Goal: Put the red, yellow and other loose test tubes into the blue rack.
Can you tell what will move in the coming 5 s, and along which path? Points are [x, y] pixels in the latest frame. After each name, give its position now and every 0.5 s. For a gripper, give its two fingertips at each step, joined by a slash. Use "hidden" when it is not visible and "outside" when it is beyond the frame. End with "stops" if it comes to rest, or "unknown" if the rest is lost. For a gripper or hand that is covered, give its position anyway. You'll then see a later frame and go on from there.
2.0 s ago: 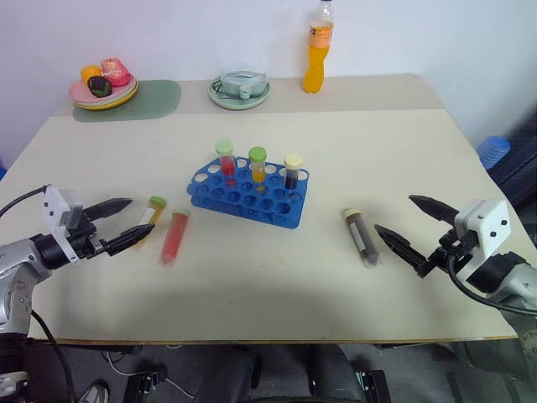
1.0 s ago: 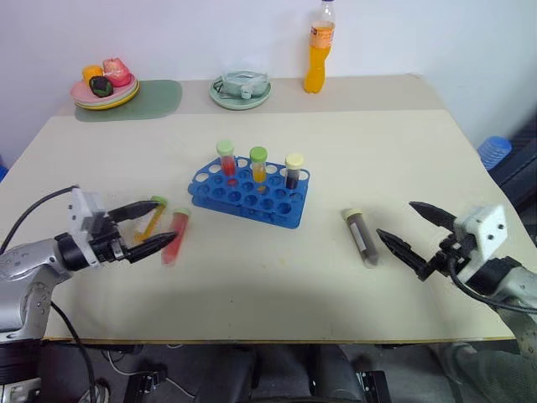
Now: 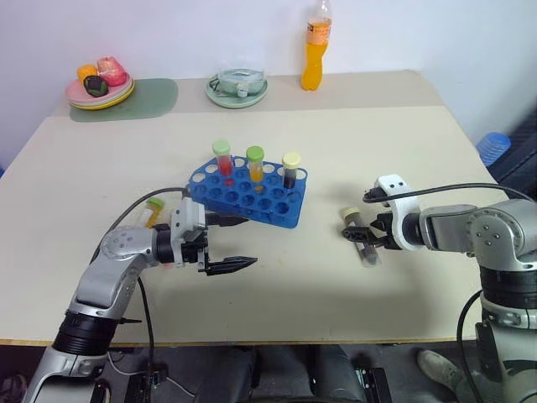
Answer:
dark liquid test tube with cream cap: [360, 238] [359, 237] [331, 201] [284, 169] [269, 178] [263, 189] [265, 198] [268, 200] [274, 199] stops
red liquid test tube with pale green cap: [173, 238] [173, 238] [167, 241] [164, 242] [159, 245] stops
yellow liquid test tube with green cap: [146, 223] [146, 223] [141, 226] [137, 228] hidden hidden hidden hidden [137, 227] stops
left gripper: [249, 219]/[258, 259] [253, 223]/[264, 263] [247, 204]/[263, 236] [207, 191]/[229, 217] [190, 184]/[213, 211] [185, 186]/[210, 212] [184, 186]/[209, 212] [170, 194]/[202, 210] [172, 215]/[181, 211] [175, 223]/[184, 223] [167, 228]/[173, 225]
right gripper: [370, 224]/[341, 233] [361, 225]/[347, 231] [331, 187]/[316, 201] [290, 153]/[272, 164] [275, 164]/[257, 175] [267, 172]/[250, 183] [270, 171]/[245, 196] [302, 197]/[280, 229] [331, 191]/[311, 231] [322, 216]/[313, 263] [322, 216]/[313, 264]

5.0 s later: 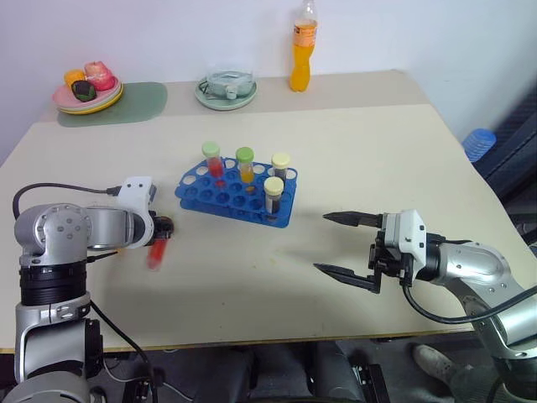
red liquid test tube with pale green cap: [159, 242] [177, 232] [221, 172] [207, 187] [176, 216] [181, 234] [184, 237] [184, 237] stops
yellow liquid test tube with green cap: [133, 227] hidden [134, 223] [134, 223] hidden hidden [134, 223] [133, 224] [129, 227] [137, 214] [206, 170]
left gripper: [167, 228]/[173, 225] [182, 216]/[192, 216] [214, 150]/[236, 157] [201, 169]/[220, 172] [175, 202]/[189, 202] [179, 215]/[188, 214] [156, 209]/[165, 208] [133, 212]/[141, 212] [138, 217]/[147, 221] [143, 207]/[152, 206] [201, 154]/[220, 164]
right gripper: [322, 216]/[313, 264] [322, 212]/[312, 260] [325, 204]/[314, 251] [333, 201]/[320, 247] [332, 200]/[319, 247] [330, 200]/[317, 246] [325, 200]/[311, 246] [322, 201]/[308, 245] [327, 202]/[311, 246] [323, 201]/[310, 245] [333, 202]/[320, 246]

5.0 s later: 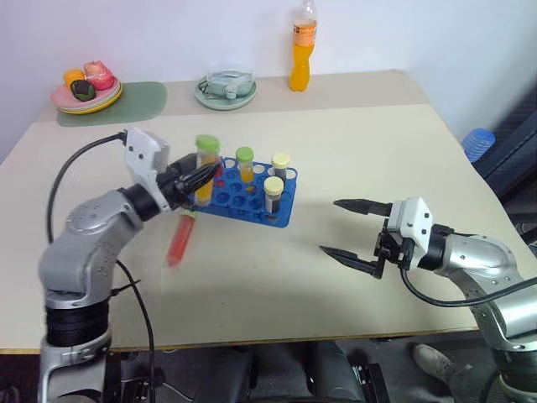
yellow liquid test tube with green cap: [206, 170] [242, 175] [248, 176] [251, 180] [248, 184] [245, 189] [244, 192] [242, 192] [239, 193] stops
left gripper: [201, 154]/[220, 164] [235, 161]/[255, 170] [242, 165]/[260, 175] [246, 167]/[265, 178] [243, 173]/[262, 183] [237, 177]/[260, 189] [230, 167]/[262, 193] [199, 166]/[228, 182] [190, 192]/[211, 202] [182, 218]/[194, 222] [180, 223]/[190, 226]
right gripper: [333, 202]/[320, 246] [352, 205]/[332, 247] [353, 205]/[333, 245] [354, 203]/[333, 244] [355, 204]/[335, 244] [355, 204]/[335, 245] [353, 203]/[332, 244] [346, 203]/[327, 243] [343, 204]/[324, 244] [341, 206]/[321, 244] [335, 209]/[319, 251]

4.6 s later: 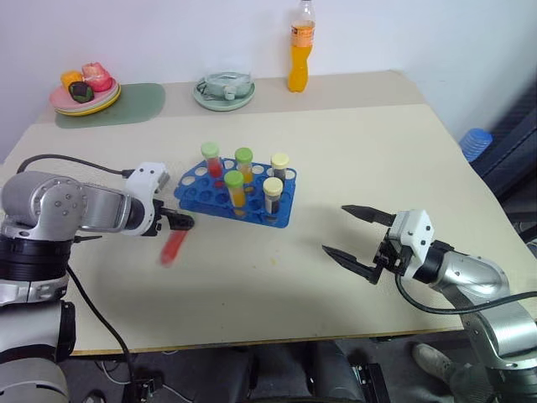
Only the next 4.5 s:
red liquid test tube with pale green cap: [177, 238] [174, 238] [172, 238] [182, 218] [198, 182] [209, 172] [215, 174] [214, 173] [211, 174] [206, 182]
left gripper: [183, 218]/[195, 222] [179, 224]/[189, 227] [175, 229]/[183, 232] [181, 208]/[192, 211] [193, 170]/[208, 175] [203, 161]/[219, 167] [209, 164]/[229, 173] [206, 164]/[238, 185] [202, 165]/[234, 183] [188, 168]/[222, 175]
right gripper: [341, 207]/[322, 246] [334, 209]/[318, 252] [328, 212]/[315, 258] [329, 210]/[317, 255] [336, 208]/[323, 252] [340, 206]/[327, 250] [342, 204]/[328, 248] stops

